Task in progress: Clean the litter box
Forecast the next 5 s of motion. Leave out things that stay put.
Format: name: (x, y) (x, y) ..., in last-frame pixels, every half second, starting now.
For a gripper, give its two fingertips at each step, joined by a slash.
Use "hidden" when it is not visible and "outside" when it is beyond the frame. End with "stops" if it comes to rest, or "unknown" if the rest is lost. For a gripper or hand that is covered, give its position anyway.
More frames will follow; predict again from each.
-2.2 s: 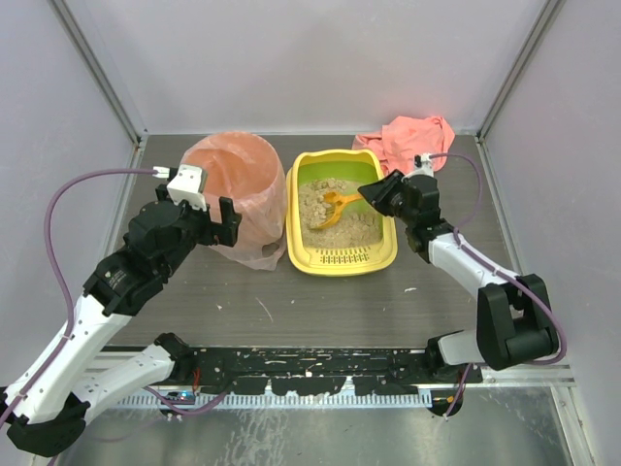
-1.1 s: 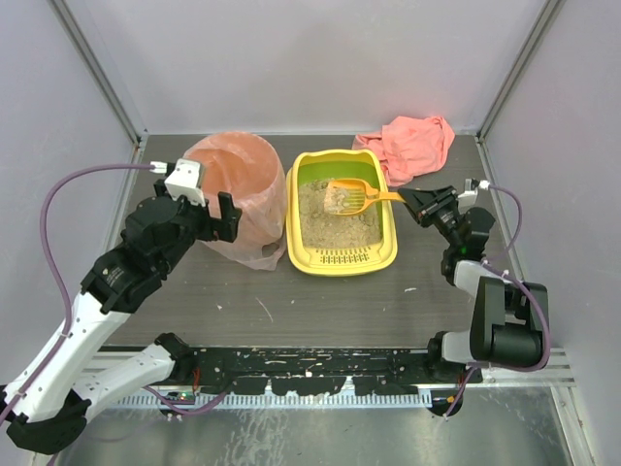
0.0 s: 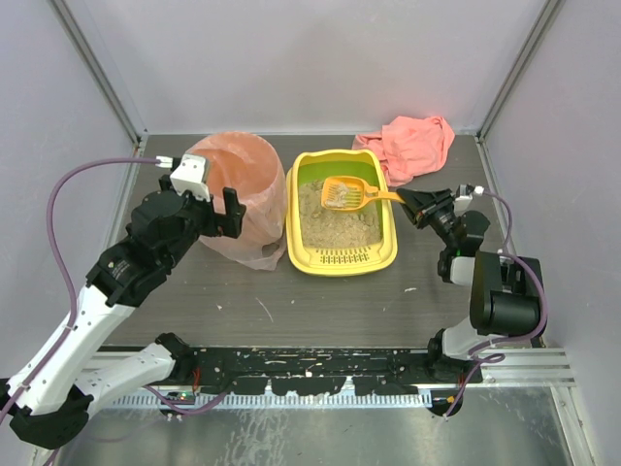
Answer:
orange slotted litter scoop: (355, 194) (354, 194) (350, 193) (352, 191) (352, 187) (353, 176) (323, 159) (268, 145) (254, 150) (249, 145) (294, 127)
robot's left gripper: (203, 197)/(243, 205) (202, 197)/(242, 204) (200, 196)/(240, 204) (197, 197)/(238, 204) (194, 199)/(235, 205) (188, 199)/(230, 205) (174, 204)/(216, 207) (157, 212)/(200, 212) (156, 214)/(199, 214) (156, 216)/(199, 216) (162, 216)/(205, 216)
robot's right gripper: (400, 190)/(399, 194) (397, 191)/(396, 195) (395, 189)/(395, 194) (395, 187)/(394, 191) (394, 186)/(394, 190) (400, 181)/(399, 185) (379, 140)/(378, 144) (303, 126)/(307, 128) (260, 136)/(265, 131) (257, 143)/(261, 136) (304, 116)/(311, 112)

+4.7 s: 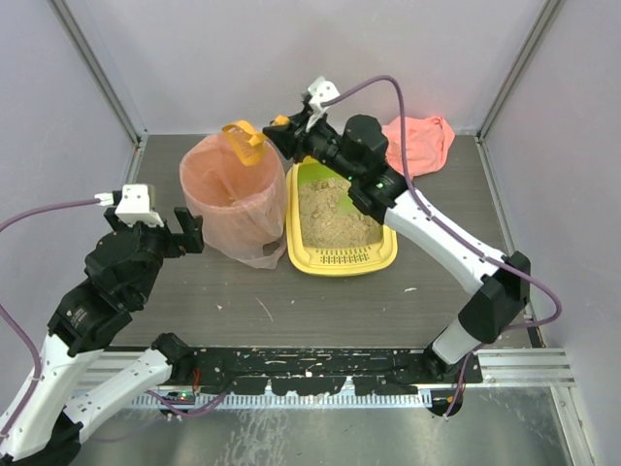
orange slotted litter scoop: (251, 140) (323, 130) (352, 175) (353, 179) (349, 181) (345, 180) (344, 183) (338, 189) (332, 193) (335, 199) (342, 201)
robot's left gripper: (157, 216)/(200, 215) (173, 214)/(215, 215) (183, 211)/(224, 214) stops
robot's right gripper: (265, 129)/(270, 123) (351, 116)/(359, 114) (355, 159)/(363, 158) (353, 152)/(360, 152) (349, 153)/(356, 153) (345, 152)/(351, 152) (348, 159)/(355, 160) (353, 172)/(359, 173) (351, 183)/(355, 186) (359, 188)/(362, 192) (373, 190)/(376, 194)

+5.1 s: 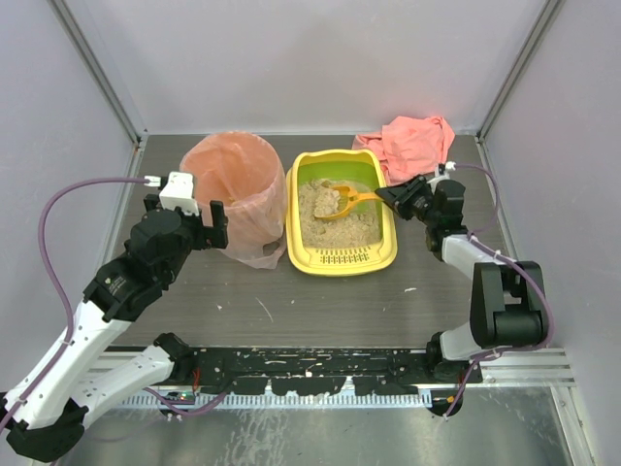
orange slotted litter scoop: (344, 202) (356, 194) (357, 190) (353, 191) (353, 190) (352, 190) (352, 190) (356, 189) (358, 189) (360, 190) (363, 190)
robot's right gripper: (378, 191)/(380, 195) (399, 189)/(399, 193) (400, 190)/(399, 194) (398, 193)/(397, 197) (395, 192)/(394, 196) (394, 191)/(393, 195) (396, 190)/(396, 194) (395, 190)/(395, 194) (402, 192)/(402, 196) (404, 194)/(403, 197) (408, 192)/(407, 196)

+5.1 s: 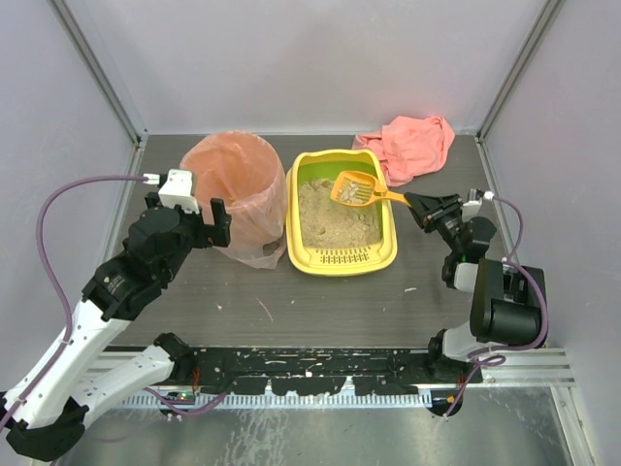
orange slotted litter scoop: (364, 190) (364, 189) (355, 190) (353, 183) (322, 150) (270, 147) (253, 151) (250, 147) (327, 117) (350, 158) (350, 183)
robot's left gripper: (188, 211)/(228, 215) (188, 211)/(229, 215) (188, 211)/(229, 215) (189, 212)/(229, 216) (183, 222)/(222, 225) (168, 234)/(207, 232) (166, 238)/(204, 236) (167, 239)/(205, 236) (176, 234)/(215, 233) (181, 231)/(220, 233) (183, 231)/(222, 232)
robot's right gripper: (407, 194)/(406, 197) (405, 194)/(405, 197) (402, 194)/(402, 198) (399, 190)/(399, 194) (367, 138)/(368, 142) (299, 137)/(303, 137) (272, 139)/(276, 133) (265, 144)/(269, 137) (345, 112)/(354, 108) (360, 161)/(367, 160) (364, 153)/(371, 154)

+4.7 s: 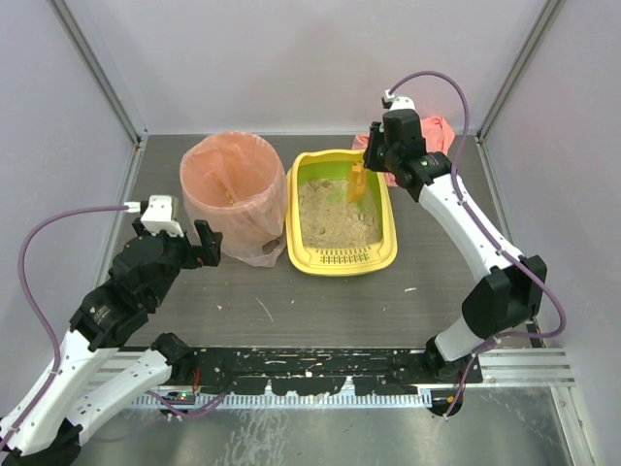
orange slotted litter scoop: (358, 180) (344, 185) (343, 182) (331, 184) (321, 187) (317, 191) (326, 194) (344, 194) (354, 191) stops
robot's right gripper: (365, 157)/(372, 157) (358, 162)/(364, 164) (357, 158)/(363, 160) (347, 161)/(352, 163) (336, 170)/(341, 171) (340, 176)/(344, 178) (355, 180)/(358, 183) (379, 184)/(381, 187) (396, 188)/(396, 192) stops

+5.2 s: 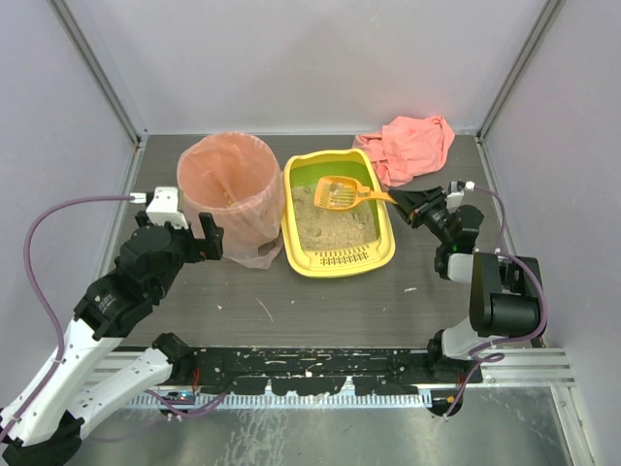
orange slotted litter scoop: (348, 193) (350, 194) (354, 194) (357, 193) (358, 190) (350, 173) (306, 150) (252, 155) (254, 152) (283, 148) (341, 143)
robot's left gripper: (182, 227)/(222, 228) (180, 226)/(220, 227) (181, 225)/(221, 226) (189, 219)/(229, 224) (187, 219)/(227, 224) (188, 212)/(228, 213) (179, 223)/(219, 223) (179, 225)/(218, 227) (175, 228)/(214, 230) (171, 222)/(211, 230) (180, 219)/(220, 227)
robot's right gripper: (392, 191)/(392, 195) (393, 192)/(393, 196) (395, 196)/(394, 200) (396, 194)/(395, 198) (404, 192)/(403, 196) (407, 176)/(406, 180) (345, 142)/(345, 146) (281, 138)/(286, 138) (244, 153)/(250, 147) (312, 131)/(320, 126) (348, 147)/(357, 146)

